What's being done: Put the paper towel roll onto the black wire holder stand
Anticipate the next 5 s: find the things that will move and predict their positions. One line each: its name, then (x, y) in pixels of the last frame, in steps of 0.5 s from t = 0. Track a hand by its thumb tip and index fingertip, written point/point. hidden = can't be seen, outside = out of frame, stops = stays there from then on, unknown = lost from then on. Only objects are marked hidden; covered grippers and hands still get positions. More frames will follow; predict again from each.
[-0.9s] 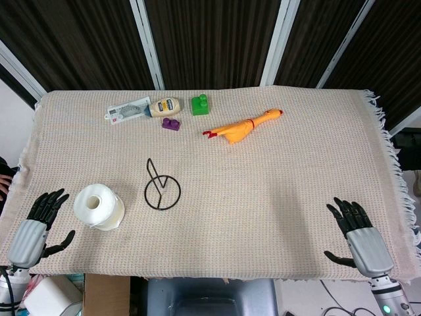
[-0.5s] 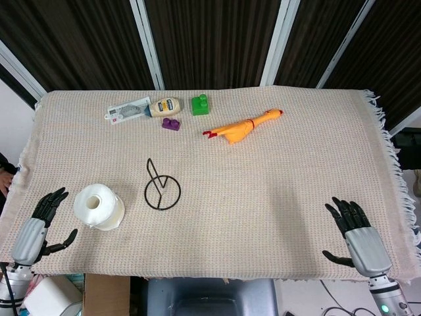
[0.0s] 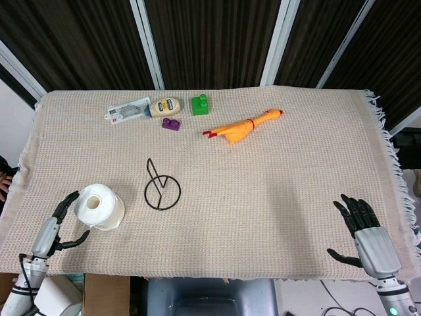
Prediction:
white paper towel roll: (99, 207) (100, 202) (94, 194) (87, 173) (114, 140) (139, 147) (144, 155) (146, 157) (147, 159) (147, 163) (149, 165)
left robot hand: (89, 230)/(79, 194) (98, 219)/(86, 186) (95, 208)/(83, 179) (89, 190)/(72, 162) (114, 165)/(97, 129) (139, 171)/(128, 136) (143, 177)/(135, 142) (145, 180)/(140, 144) (146, 183)/(140, 145) (147, 187)/(137, 143) (147, 188)/(139, 145)

